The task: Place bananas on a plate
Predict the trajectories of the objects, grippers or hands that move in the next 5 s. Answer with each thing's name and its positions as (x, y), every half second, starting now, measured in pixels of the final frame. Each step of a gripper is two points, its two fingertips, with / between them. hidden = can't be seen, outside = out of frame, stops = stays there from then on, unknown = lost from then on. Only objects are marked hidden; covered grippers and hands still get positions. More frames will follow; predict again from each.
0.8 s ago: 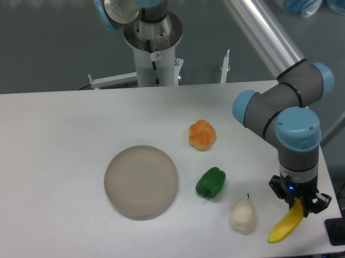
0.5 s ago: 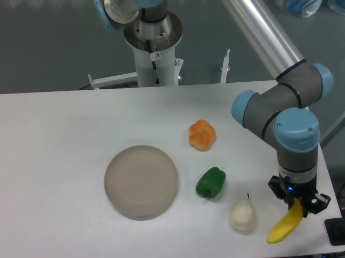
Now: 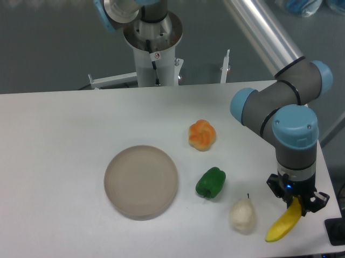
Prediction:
yellow banana: (290, 210) (265, 187) (213, 183) (179, 188) (160, 186) (155, 181) (150, 181) stops
gripper: (301, 212)/(292, 208) (285, 192)/(275, 188) (221, 179)/(212, 176) (184, 190)/(176, 188) (168, 185)/(160, 183) (162, 180)/(154, 177) (158, 180)/(150, 178) (156, 180)/(148, 178) (156, 182)/(148, 179) (163, 184)/(143, 178) (184, 186)/(155, 179)

